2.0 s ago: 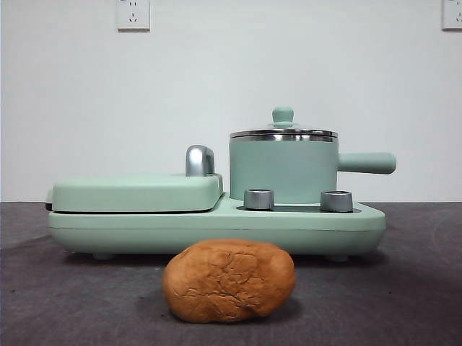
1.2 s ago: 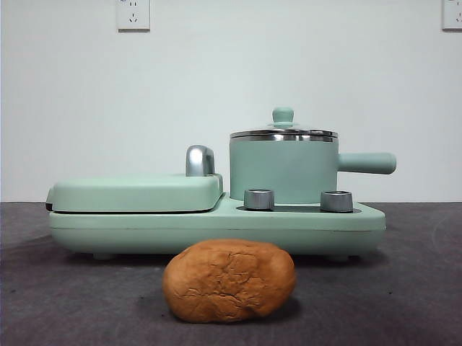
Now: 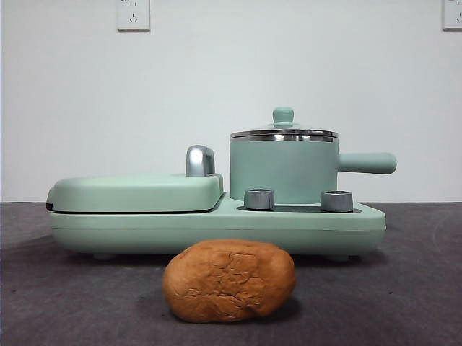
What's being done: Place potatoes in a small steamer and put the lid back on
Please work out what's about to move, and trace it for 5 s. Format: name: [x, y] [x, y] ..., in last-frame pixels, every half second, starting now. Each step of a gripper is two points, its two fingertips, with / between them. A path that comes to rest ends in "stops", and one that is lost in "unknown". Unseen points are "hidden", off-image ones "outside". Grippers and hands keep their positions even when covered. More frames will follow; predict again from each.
glass lid with green knob: [284, 128] [284, 128] [284, 128] [284, 128] [284, 128] [284, 128] [284, 128] [284, 127] [283, 125] [276, 83] [241, 43]
left gripper: outside [73, 8]/[89, 1] [166, 37]/[183, 28] [234, 62]/[253, 54] [266, 85]/[286, 79] [274, 110]/[299, 105] [276, 121]/[300, 117] [290, 120]/[298, 115] [289, 118]/[296, 114] [281, 72]/[289, 66] [246, 21]/[255, 16]
right gripper: outside [442, 18]/[461, 18] [436, 28]/[460, 29] [433, 31]/[458, 32] stops

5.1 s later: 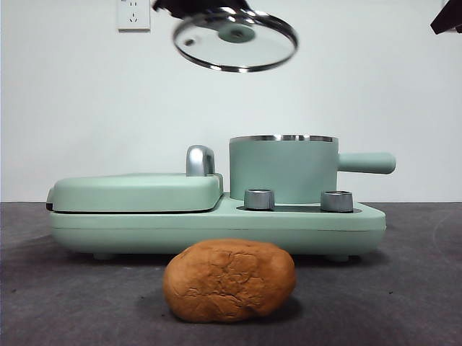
glass lid with green knob: [235, 39] [179, 27] [90, 38] [47, 36] [43, 40] stops
brown potato: [229, 280] [229, 280] [229, 280] [229, 280] [229, 281] [227, 282] [220, 261] [274, 99] [310, 12] [292, 56] [285, 121]
left gripper: [240, 16]/[250, 11] [183, 3]/[196, 0] [103, 12]/[116, 9] [58, 5]/[73, 10] stops
right gripper: [432, 30]/[458, 31] [425, 22]/[448, 24] [389, 19]/[408, 27] [299, 90]/[317, 101] [235, 187]/[260, 183] [229, 266]/[255, 255] [229, 258]/[254, 252] [243, 168]/[278, 171] outside [288, 46]/[321, 46] [279, 115]/[304, 113]

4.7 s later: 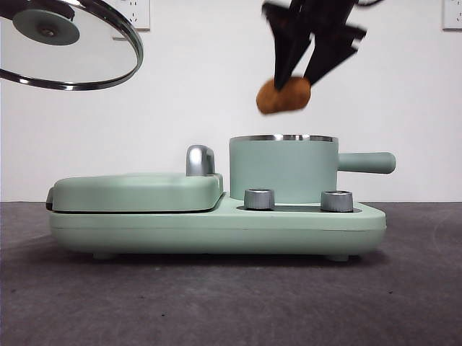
glass lid with green knob: [44, 39] [44, 39] [44, 39] [44, 39] [50, 32] [82, 17] [146, 33] [217, 69] [262, 89] [277, 105] [279, 116]
brown potato: [284, 95] [286, 144] hidden hidden hidden hidden hidden hidden hidden hidden hidden
left gripper: [56, 7]/[71, 12] [56, 7]/[71, 12] [56, 7]/[71, 12] [56, 7]/[71, 12] [56, 7]/[71, 12] outside outside [224, 52]/[233, 47] [269, 77]/[276, 71] [283, 95]/[290, 89] [285, 107]/[292, 102]
right gripper: [279, 89]/[305, 86] [279, 138]/[303, 137] [275, 151]/[300, 150] [320, 66]/[352, 70] [372, 10]/[411, 20] [413, 19]/[457, 32] outside outside outside outside outside

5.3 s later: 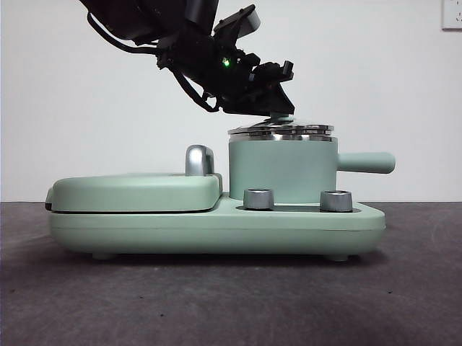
left gripper: [287, 115]/[294, 110] [287, 115]/[294, 111] [289, 118]/[296, 114] [290, 119]/[297, 115] [290, 119]/[297, 115] [289, 120]/[297, 116] [286, 121]/[298, 117] [275, 120]/[302, 115] [238, 79]/[268, 63] [160, 49]/[189, 33] outside

